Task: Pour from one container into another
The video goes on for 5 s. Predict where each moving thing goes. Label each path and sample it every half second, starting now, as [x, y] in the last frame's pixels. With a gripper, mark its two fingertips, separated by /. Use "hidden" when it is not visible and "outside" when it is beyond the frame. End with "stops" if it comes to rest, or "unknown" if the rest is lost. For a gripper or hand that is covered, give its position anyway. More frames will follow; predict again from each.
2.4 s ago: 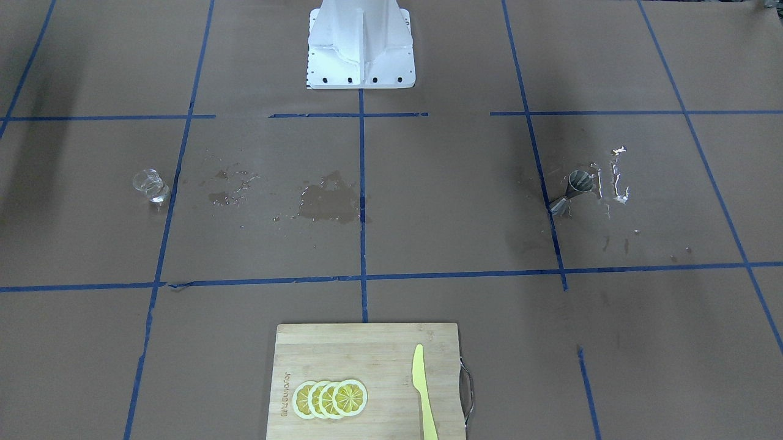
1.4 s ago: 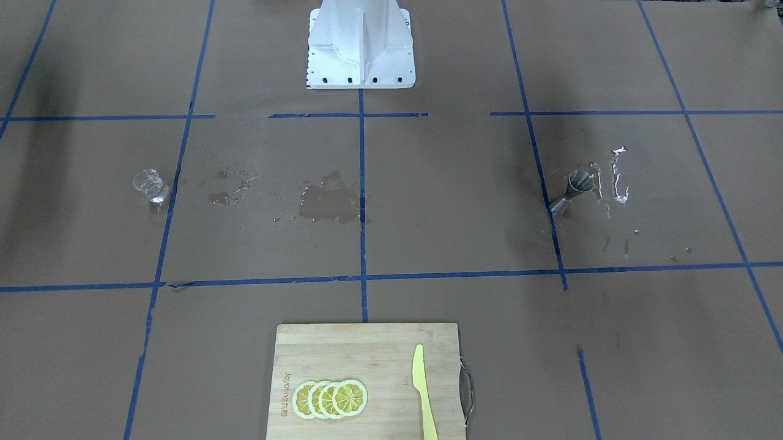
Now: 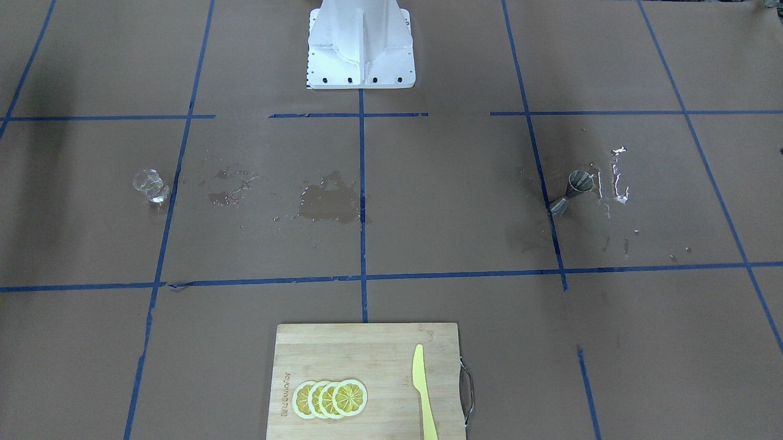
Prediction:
robot's left gripper: outside [710, 198]/[662, 168] [640, 198]/[595, 176] [610, 189]/[565, 174] [602, 187]/[559, 176] [599, 191]/[557, 182] [589, 196]/[549, 188] [581, 202]/[546, 195] [575, 204]/[553, 199] stops

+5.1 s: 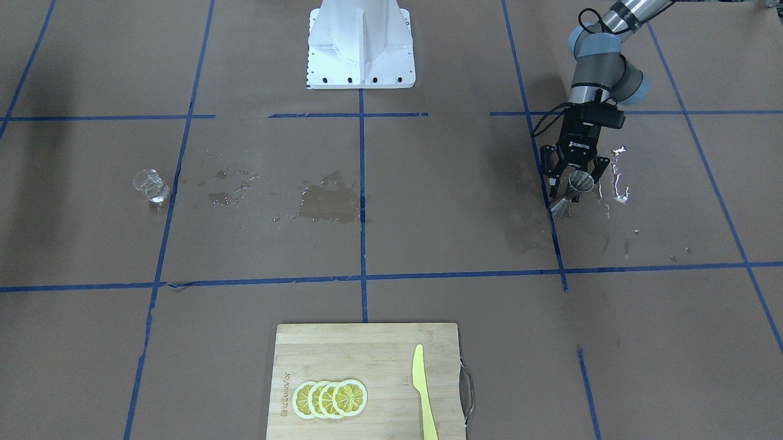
steel jigger: [571, 192] [571, 192] [571, 191] [571, 191] [560, 187] [524, 176] [486, 164] [426, 152] [386, 163] [355, 170] [349, 159]
robot's left gripper: [574, 203]/[553, 199] [575, 203]/[554, 198] [574, 202]/[557, 198] [570, 202]/[561, 199] [569, 198]/[560, 195] [559, 190]/[550, 187] [485, 176]/[477, 170] [425, 164]/[419, 156] [380, 174]/[375, 166] [356, 184]/[352, 176] [348, 170]/[345, 162]

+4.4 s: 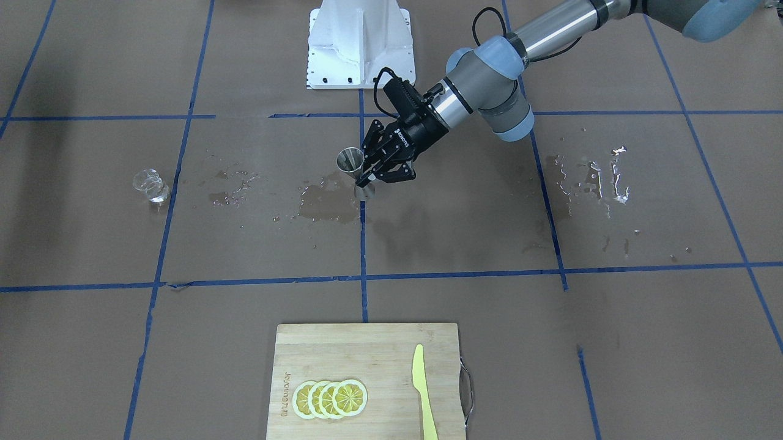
steel jigger: [356, 172] [350, 161] [349, 158] [351, 161] stops
robot's left gripper: [358, 184]/[354, 176] [348, 172]/[345, 164] [349, 170]/[346, 162] [352, 174]/[349, 166] stops
robot's right gripper: outside outside [18, 144]/outside [91, 151]/[41, 152] [147, 160]/[99, 158] [169, 165]/[122, 162] [166, 175]/[120, 172] [168, 181]/[123, 179] [175, 186]/[131, 183] [179, 191]/[138, 189] [167, 196]/[142, 194]

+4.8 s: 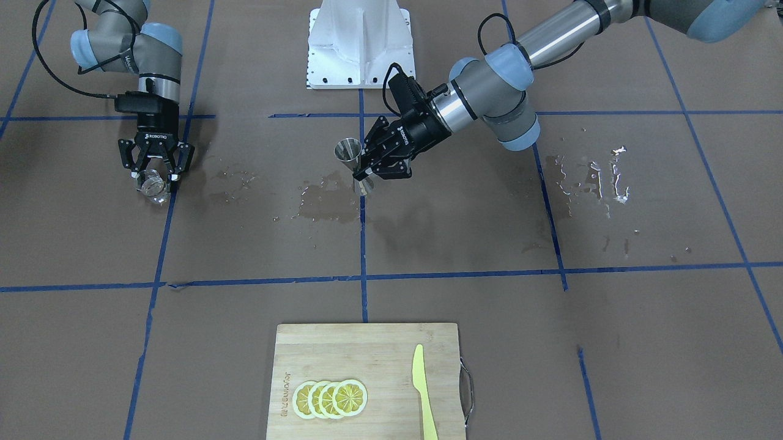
small clear glass cup: [153, 187] [150, 186] [148, 184] [150, 182] [178, 173] [213, 168] [259, 165] [297, 162] [307, 155] [316, 147] [325, 141]
robot's right gripper: [170, 195]/[140, 193] [167, 195]/[144, 194] [164, 195]/[139, 195] [161, 194]/[133, 195] [187, 185]/[157, 189] [243, 177]/[213, 181] [294, 173]/[264, 175] [306, 172]/[278, 172] [316, 162]/[290, 160] [321, 155]/[298, 151] [329, 150]/[309, 145]

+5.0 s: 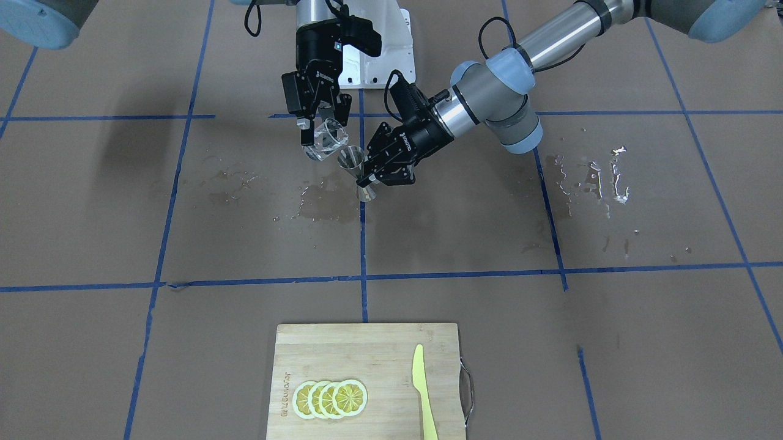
small clear glass cup: [325, 141] [323, 142] [322, 143] [321, 144] [321, 144] [322, 143] [325, 142] [326, 143] [328, 144] [318, 148] [304, 154]
robot's right gripper: [328, 150]/[308, 145] [325, 152]/[307, 145] [318, 155]/[303, 148] [316, 157]/[302, 149] [318, 155]/[306, 147] [318, 154]/[307, 146] [321, 152]/[311, 143] [321, 155]/[312, 147] [323, 154]/[314, 145] [327, 153]/[312, 146] [306, 166]/[284, 162]

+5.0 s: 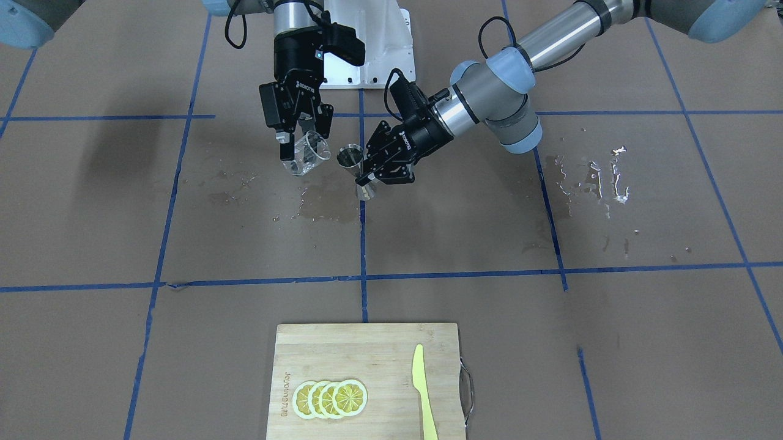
steel jigger: [356, 171] [373, 173] [389, 174] [443, 169] [510, 162] [552, 158] [566, 158] [580, 159] [581, 164] [581, 169] [574, 169]
small clear glass cup: [306, 153] [282, 161] [258, 169] [250, 172] stops
robot's left gripper: [357, 182]/[355, 174] [358, 181]/[355, 173] [379, 186]/[375, 177] [439, 192]/[434, 183] [511, 179]/[505, 171] [562, 172]/[555, 164] [586, 172]/[578, 165] [574, 171]/[566, 165] [586, 179]/[577, 175] [583, 182]/[573, 178] [571, 180]/[562, 177]
robot's right gripper: [308, 164]/[287, 160] [284, 176]/[257, 175] [265, 180]/[237, 180] [258, 183]/[228, 184] stops

